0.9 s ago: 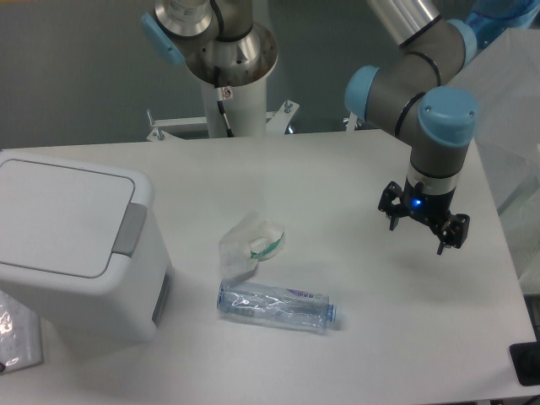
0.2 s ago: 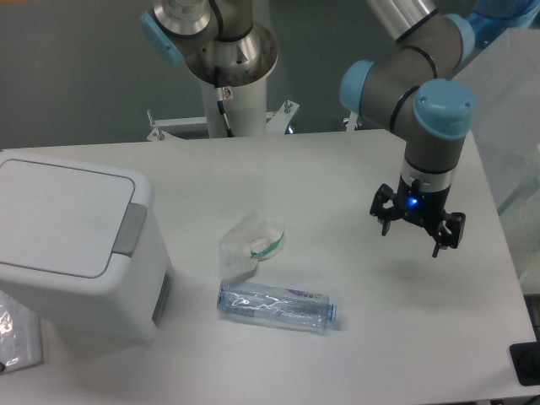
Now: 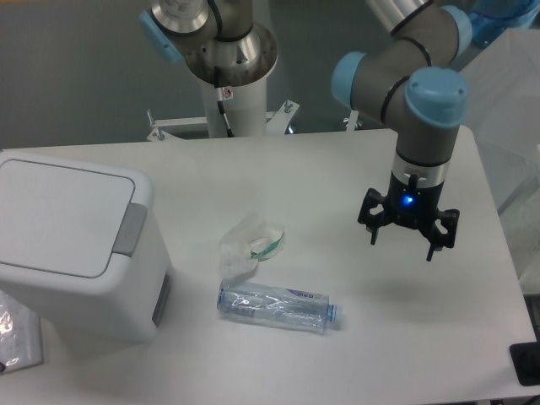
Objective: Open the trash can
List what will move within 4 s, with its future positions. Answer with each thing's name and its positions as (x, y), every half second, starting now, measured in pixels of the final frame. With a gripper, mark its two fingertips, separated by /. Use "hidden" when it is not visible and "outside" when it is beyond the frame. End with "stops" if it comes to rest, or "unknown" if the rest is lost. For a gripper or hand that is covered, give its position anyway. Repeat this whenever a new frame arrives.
gripper: (429, 254)/(379, 239) (401, 273)/(343, 265) (307, 277)/(242, 255) (235, 268)/(170, 241) (186, 253)/(126, 224) (200, 255)/(140, 230) (195, 260)/(136, 234) (194, 258)/(134, 232) (297, 253)/(233, 233)

